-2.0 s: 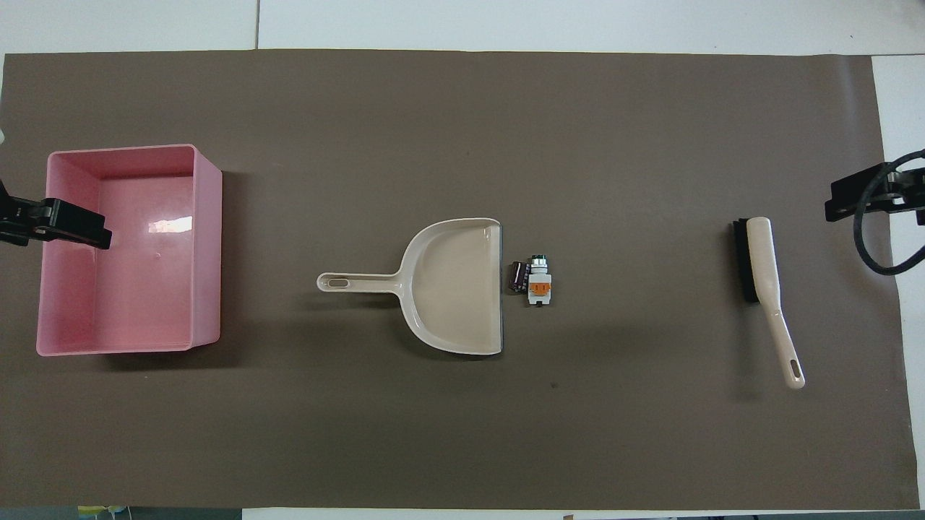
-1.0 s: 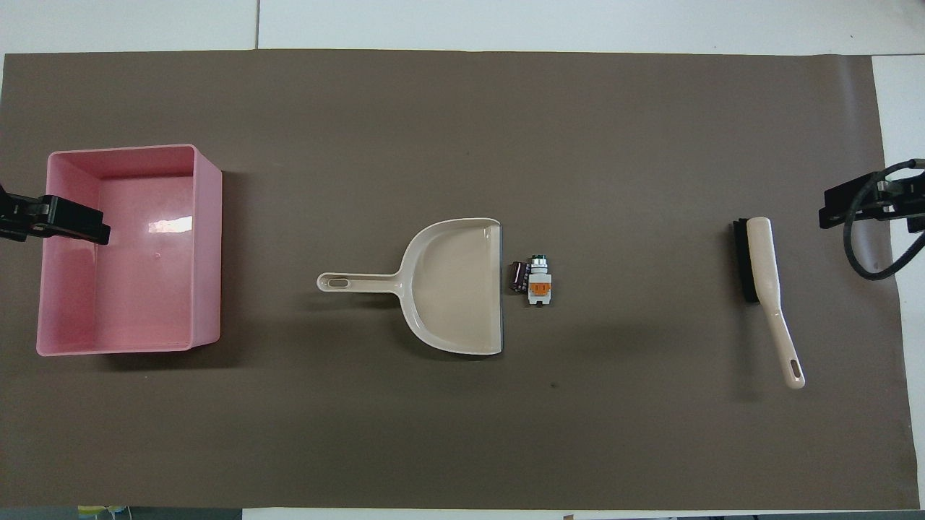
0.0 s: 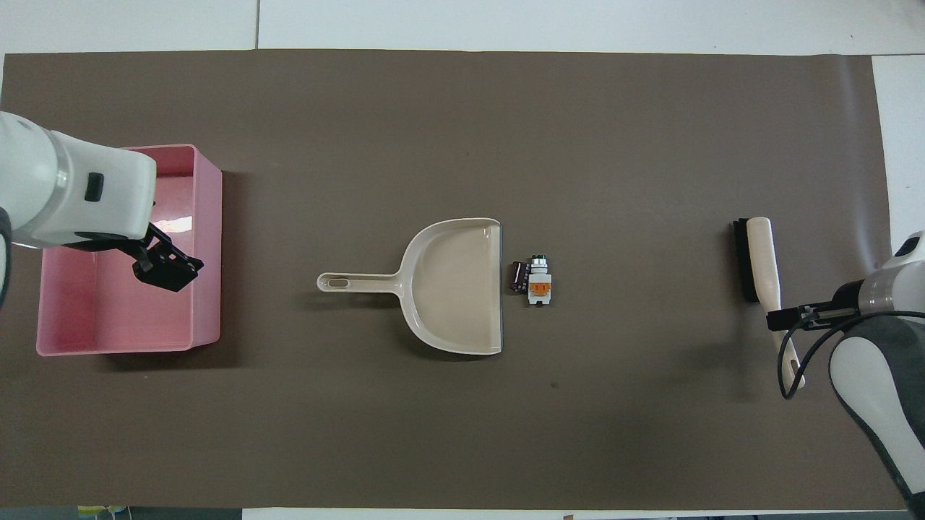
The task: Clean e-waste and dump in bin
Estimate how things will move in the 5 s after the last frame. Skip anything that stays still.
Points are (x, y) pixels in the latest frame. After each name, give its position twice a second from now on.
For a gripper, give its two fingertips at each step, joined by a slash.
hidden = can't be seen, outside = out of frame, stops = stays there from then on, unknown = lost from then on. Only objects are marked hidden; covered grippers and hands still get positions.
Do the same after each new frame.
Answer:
beige dustpan: (434, 286) (434, 286) (434, 286) (434, 286) (434, 286) (434, 286) (434, 280) (426, 273) (418, 274) (419, 276) (421, 289)
beige hand brush with black bristles: (766, 292) (766, 292) (766, 292) (766, 292) (754, 284) (727, 266) (659, 274) (622, 286) (596, 295) (575, 306) (541, 312)
grey and orange push-button switch: (539, 282) (539, 282) (539, 282) (539, 282) (539, 282) (539, 282) (539, 282) (539, 282) (539, 282) (539, 282) (512, 287)
small black capacitor: (519, 276) (519, 276) (519, 276) (519, 276) (519, 276) (519, 276) (519, 276) (519, 276) (519, 276) (519, 276) (491, 276)
robot's left gripper: (191, 263)/(147, 205) (298, 298)/(278, 233) (361, 312)/(351, 254) (368, 308)/(358, 255) (382, 315)/(372, 263) (391, 313)/(380, 265) (386, 296)/(383, 277) (376, 289)/(372, 270) (364, 286)/(362, 266) stops
robot's right gripper: (833, 314)/(775, 320) (813, 338)/(760, 341) (803, 340)/(761, 345) (789, 344)/(774, 346) (791, 336)/(776, 338) (745, 321)/(728, 323) (678, 332)/(661, 333) (638, 342)/(622, 343) (615, 347)/(600, 349) (602, 358)/(587, 361) (565, 366)/(551, 370)

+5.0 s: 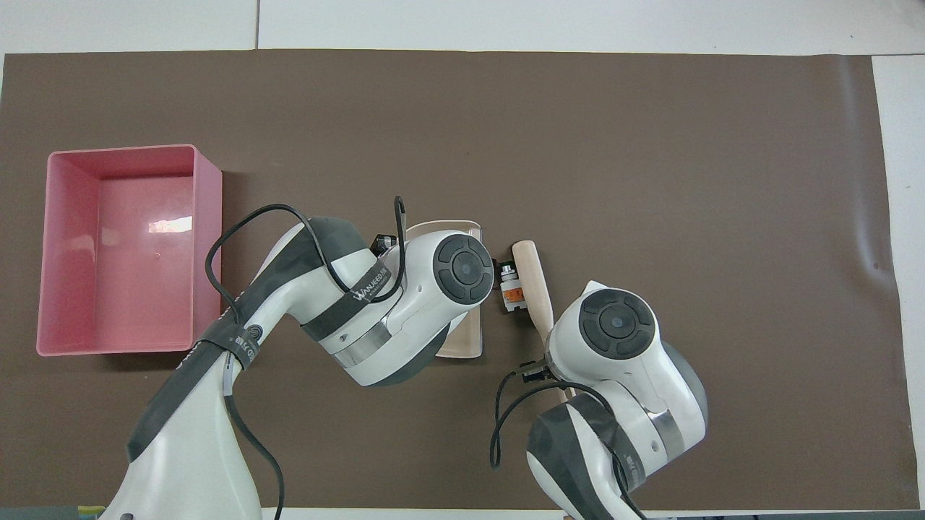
beige dustpan: (421, 289) (421, 289) (423, 289) (422, 286) (408, 278) (366, 260) (258, 242) (139, 236) (51, 238) (52, 251) (78, 261)
beige hand brush with black bristles: (541, 312) (486, 324) (467, 330) (489, 328) (555, 306) (690, 268) (754, 264) (775, 268) (776, 273) (768, 275) (765, 276)
grey and orange push-button switch: (512, 287) hidden hidden hidden hidden (382, 280) (276, 264) (161, 260) (78, 263) (64, 274) (106, 280)
small black capacitor: (491, 276) hidden hidden hidden hidden (355, 231) (246, 213) (128, 211) (44, 214) (58, 225) hidden
robot's left gripper: (365, 290)/(366, 271) (365, 291)/(366, 272) (367, 293)/(368, 274) (367, 289)/(368, 270) (357, 285)/(357, 266) (306, 265)/(306, 244) (184, 252)/(182, 228) (49, 260)/(45, 236) outside outside outside
robot's right gripper: (565, 366)/(551, 370) (491, 386)/(477, 390) (489, 386)/(475, 390) (514, 390)/(499, 395) (580, 365)/(564, 369) (734, 324)/(717, 327) (796, 315)/(780, 317) (796, 323)/(780, 324) (802, 325)/(787, 327) (795, 325)/(780, 326) (791, 327)/(776, 329)

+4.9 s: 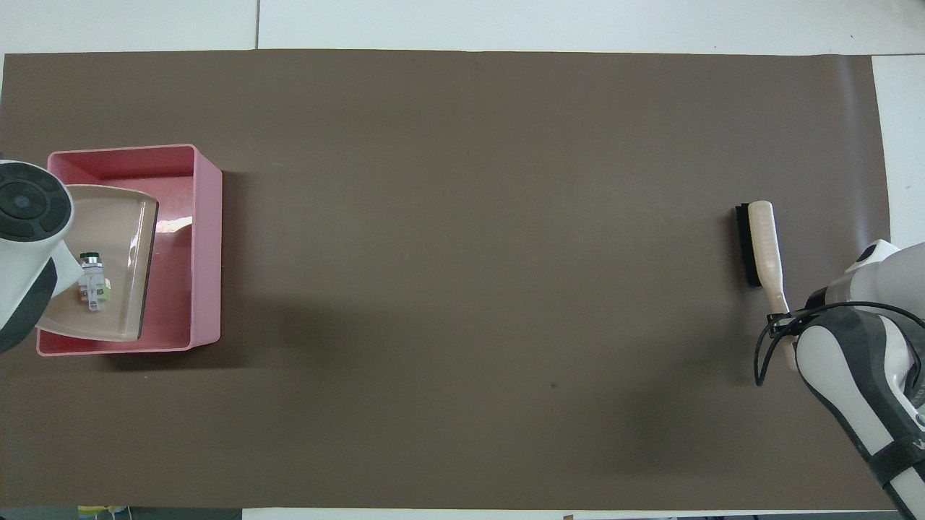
beige dustpan: (78, 260) (78, 264) (98, 260) (218, 267) (342, 279) (408, 278) (405, 274) (386, 266) (375, 261) stops
grey and orange push-button switch: (92, 282) (173, 274) (150, 272) hidden (142, 272) (142, 272) (142, 272) (142, 272) (142, 272) (142, 272) hidden
robot's left gripper: outside outside outside (121, 266)/(124, 242) (274, 284)/(275, 263) (358, 283)/(358, 263) (349, 279)/(349, 260) (327, 271)/(326, 252) (320, 266)/(319, 247) (321, 276)/(314, 231) (300, 275)/(267, 225)
robot's right gripper: (791, 327)/(776, 329) (790, 328)/(775, 329) (804, 326)/(766, 329) (832, 294)/(773, 300) (880, 243)/(804, 247) outside/(859, 218) outside/(853, 220) outside/(845, 224) outside/(841, 225) stops

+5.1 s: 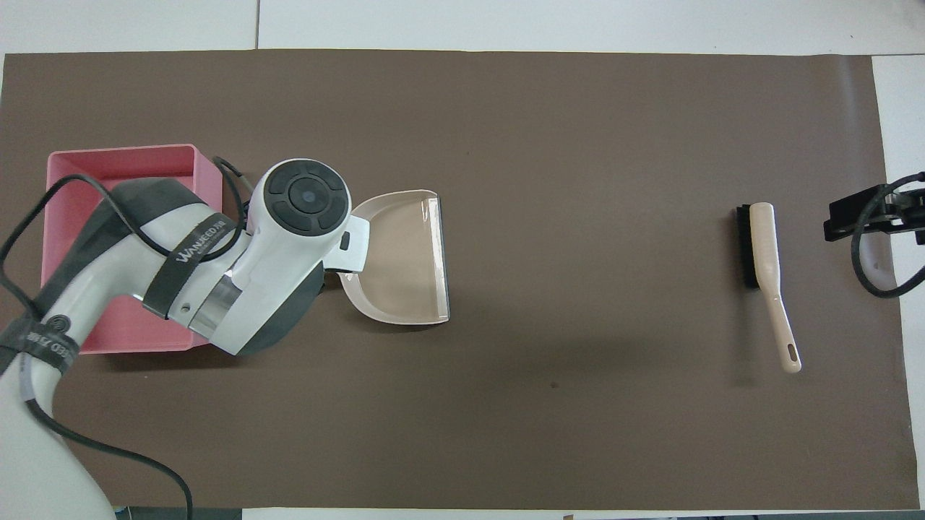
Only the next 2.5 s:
robot's left gripper: (295, 277)/(258, 229) (214, 267)/(153, 241) (133, 223)/(57, 220) (89, 214)/(8, 217) (90, 229)/(10, 232) (89, 229)/(9, 233)

